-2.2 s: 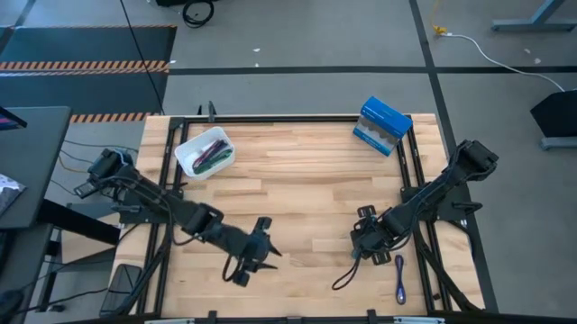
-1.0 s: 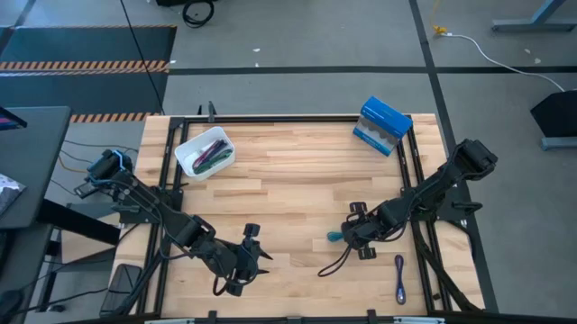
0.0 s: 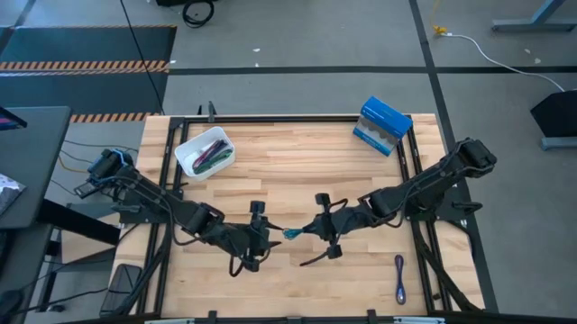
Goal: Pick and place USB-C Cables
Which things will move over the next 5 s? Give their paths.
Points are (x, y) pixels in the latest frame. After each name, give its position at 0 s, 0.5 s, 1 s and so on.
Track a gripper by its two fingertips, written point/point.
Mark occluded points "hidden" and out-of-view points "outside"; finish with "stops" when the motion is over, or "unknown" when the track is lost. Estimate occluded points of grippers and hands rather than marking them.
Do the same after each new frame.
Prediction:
teal coiled cable: (303, 231) (302, 230) (300, 229) (288, 212) (257, 172) hidden hidden hidden hidden hidden hidden
robot's left gripper: (282, 230)/(281, 242) (287, 222)/(285, 241) (287, 228)/(286, 238) (283, 220)/(283, 221) (259, 169)/(259, 170) (221, 148)/(222, 149) (212, 151)/(213, 152) (220, 139)/(221, 139) (208, 152)/(209, 153) (199, 155)/(203, 159) (195, 151)/(204, 161)

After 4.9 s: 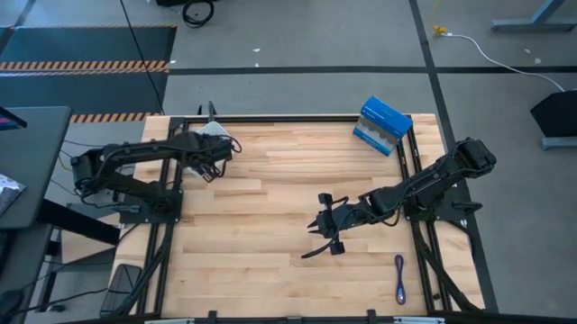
dark blue coiled cable: (400, 279) (400, 279) (400, 279) (400, 279) (400, 279) (400, 279) (404, 281) (399, 278) (367, 261) (321, 237) (289, 217)
robot's left gripper: (192, 153)/(201, 163) (240, 152)/(247, 164) (274, 197)/(274, 211) (272, 221)/(270, 237) (269, 231)/(266, 247) (268, 235)/(264, 251) (268, 235)/(264, 251) (268, 235)/(264, 251) (268, 233)/(264, 249) (268, 223)/(268, 239) (271, 207)/(273, 222)
robot's right gripper: (309, 232)/(308, 228) (313, 231)/(312, 227) (338, 251)/(337, 247) (371, 265)/(373, 261) (404, 280)/(408, 276) (397, 271)/(408, 263) (400, 266)/(409, 260) (400, 263)/(401, 263) (357, 251)/(358, 250) (311, 230)/(311, 230) (287, 215)/(287, 215)

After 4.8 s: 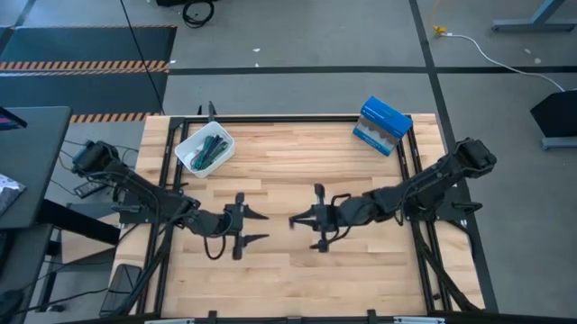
dark blue coiled cable: (293, 222) (284, 208) (278, 199) (278, 196) (269, 186) (243, 159) (224, 140) hidden hidden hidden hidden
robot's left gripper: (269, 219)/(269, 235) (276, 199)/(277, 214) (280, 191)/(282, 206) (280, 194)/(281, 202) (274, 191)/(274, 193) (242, 160)/(243, 161) (209, 146)/(210, 147) (200, 146)/(204, 149) (202, 147)/(210, 154) (206, 151)/(217, 161) (216, 157)/(226, 167)
robot's right gripper: (292, 220)/(292, 220) (284, 204)/(284, 204) (281, 196)/(281, 195) (280, 194)/(280, 193) (281, 200)/(280, 189) stops

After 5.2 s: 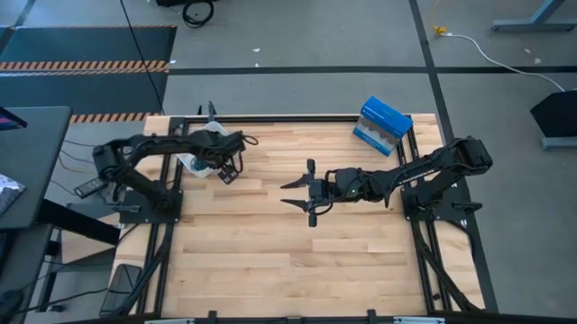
teal coiled cable: (205, 154) (208, 156) (228, 168) (259, 185) (279, 193) (289, 192) stops
white plastic container: (205, 149) (208, 151) (229, 162) (260, 181) (279, 193) (290, 194) stops
robot's left gripper: (216, 160)/(225, 171) (223, 165)/(228, 171) (242, 178)/(242, 178) (267, 200)/(267, 200) (284, 212)/(284, 212) (291, 215)/(291, 215) (292, 213)/(292, 213) (293, 213)/(293, 213) (293, 211)/(293, 216) (298, 201)/(298, 208) (272, 180)/(273, 188)
robot's right gripper: (281, 200)/(281, 188) (281, 199)/(281, 188) (304, 189)/(305, 176) (311, 191)/(311, 179) (313, 194)/(314, 183) (319, 194)/(319, 183) (319, 195)/(319, 183) (319, 195)/(319, 183) (319, 195)/(319, 183) (319, 195)/(319, 183) (325, 193)/(326, 181)

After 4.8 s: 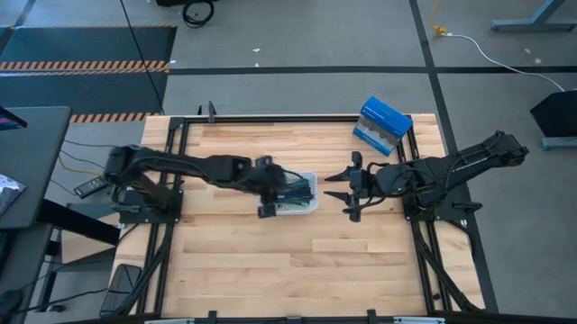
robot's left gripper: (282, 187)/(282, 194) (255, 175)/(256, 182) (229, 172)/(230, 180) (227, 174)/(227, 181) (227, 175)/(228, 182) (226, 175)/(226, 182) (230, 181)/(230, 188) (231, 185)/(232, 192) (231, 184)/(231, 187) stops
robot's right gripper: (324, 193)/(324, 181) (329, 193)/(330, 182) (346, 188)/(347, 179) (351, 175)/(353, 166) (349, 175)/(350, 167) (349, 177)/(350, 168) (349, 179)/(350, 170) (349, 179)/(350, 171) (349, 173)/(350, 169) stops

